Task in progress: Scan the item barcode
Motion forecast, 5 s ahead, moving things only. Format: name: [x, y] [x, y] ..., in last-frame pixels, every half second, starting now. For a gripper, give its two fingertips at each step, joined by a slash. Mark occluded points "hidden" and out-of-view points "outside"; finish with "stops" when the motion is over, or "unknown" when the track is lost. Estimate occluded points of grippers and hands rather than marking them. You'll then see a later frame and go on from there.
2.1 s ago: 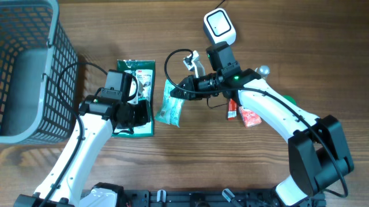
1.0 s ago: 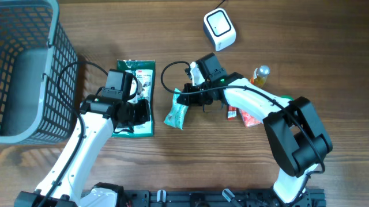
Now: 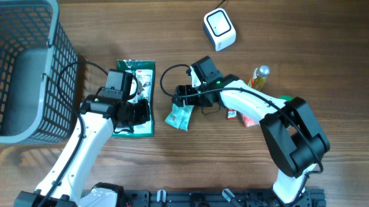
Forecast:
robot's left gripper: [146, 115]/[147, 115] [146, 112]/[148, 112] [153, 108]/[153, 108] [160, 108]/[160, 108] [163, 109]/[163, 109] [174, 107]/[174, 107] [178, 115]/[178, 115] [174, 118]/[175, 118] [167, 123]/[167, 123] [152, 112]/[152, 112] [152, 108]/[152, 108]
robot's right gripper: [173, 100]/[193, 100] [176, 87]/[198, 88] [182, 93]/[182, 93] [179, 94]/[179, 94] [180, 98]/[180, 98] [188, 101]/[188, 101] [189, 101]/[189, 101] [189, 104]/[189, 104] [188, 104]/[188, 104] [188, 104]/[188, 104] [188, 99]/[190, 99]

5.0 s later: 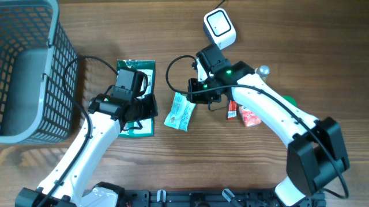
robot's left gripper: [152, 108]/[152, 108] [153, 106]/[153, 106] [154, 107]/[154, 107] [155, 102]/[155, 102] [156, 101]/[156, 101] stops
robot's right gripper: [188, 99]/[190, 99] [185, 104]/[187, 105] [181, 109]/[182, 109] [179, 111]/[181, 111] [178, 113]/[179, 112] [179, 113]/[180, 113] [181, 116]/[181, 116] [181, 117]/[181, 117] [179, 118]/[179, 118] [175, 121]/[176, 121] [175, 121]/[175, 121]

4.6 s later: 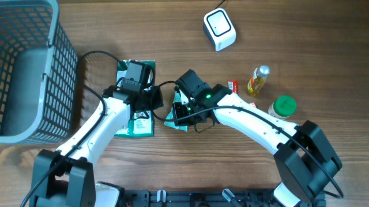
robot's left gripper: [157, 100]/[157, 100] [157, 100]/[157, 100] [157, 100]/[157, 100] [158, 98]/[158, 98] [168, 90]/[168, 90] [182, 94]/[182, 94] [183, 95]/[183, 95] [182, 95]/[182, 95] [181, 96]/[181, 96] [177, 94]/[177, 94] [174, 82]/[174, 82]
robot's right gripper: [175, 121]/[176, 121] [175, 121]/[175, 121] [175, 121]/[175, 121] [177, 121]/[177, 121] [189, 112]/[189, 112] [184, 120]/[184, 120] [181, 119]/[181, 119] [181, 120]/[181, 120] [182, 121]/[182, 121] [184, 125]/[184, 125] [184, 125]/[184, 125]

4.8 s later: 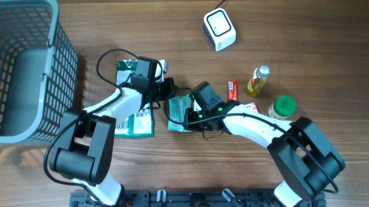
teal wipes packet: [180, 113] [180, 113] [180, 113] [180, 113] [180, 113] [180, 113] [180, 113] [180, 113] [182, 114] [186, 117] [188, 119]
robot's left gripper: [177, 89]/[177, 89] [164, 86]/[164, 86] [159, 89]/[159, 89] [159, 96]/[159, 96] [160, 96]/[160, 96] [167, 99]/[168, 99] [166, 98]/[166, 98] [161, 93]/[161, 93] [174, 99]/[174, 99] [180, 109]/[180, 109] [180, 110]/[180, 110]
robot's right gripper: [184, 125]/[184, 125] [184, 125]/[184, 125] [183, 125]/[185, 125] [183, 126]/[186, 126] [183, 120]/[186, 120] [198, 106]/[203, 106] [202, 106]/[207, 107] [203, 105]/[209, 106] [203, 105]/[209, 106] [210, 106]/[217, 107] [209, 106]/[218, 108]

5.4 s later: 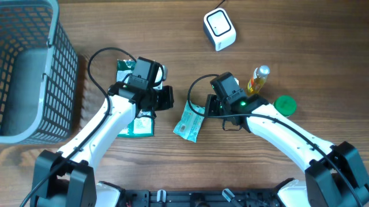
robot's left gripper: [171, 101]/[171, 101] [165, 113]/[165, 113] [165, 115]/[165, 115] [172, 119]/[173, 119] [172, 128]/[174, 128] [177, 132]/[184, 131] [178, 133]/[184, 132] [179, 130]/[184, 129] [174, 122]/[179, 121] [168, 122]/[174, 121] [168, 117]/[176, 117]
robot's right gripper: [206, 106]/[221, 109] [205, 106]/[223, 109] [205, 109]/[223, 112] [200, 103]/[218, 104] [197, 100]/[216, 100] [195, 100]/[215, 100] [195, 101]/[215, 101] [195, 101]/[215, 101] [196, 102]/[215, 102] stops

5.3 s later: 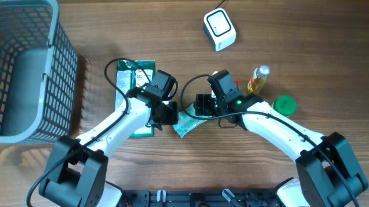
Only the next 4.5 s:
robot's left gripper: [166, 119]/[176, 118] [159, 117]/[167, 115] [169, 120]/[175, 119] [170, 120]/[174, 120] [163, 115]/[171, 114] [172, 117]/[180, 116] [173, 118]/[180, 118] [172, 117]/[177, 117] stops
robot's right gripper: [195, 105]/[215, 105] [195, 105]/[215, 105] [194, 106]/[215, 106] [194, 106]/[215, 106] [194, 106]/[215, 106] [195, 106]/[217, 107] [197, 106]/[218, 108] [196, 105]/[217, 107] [191, 106]/[208, 108] [188, 106]/[202, 109]

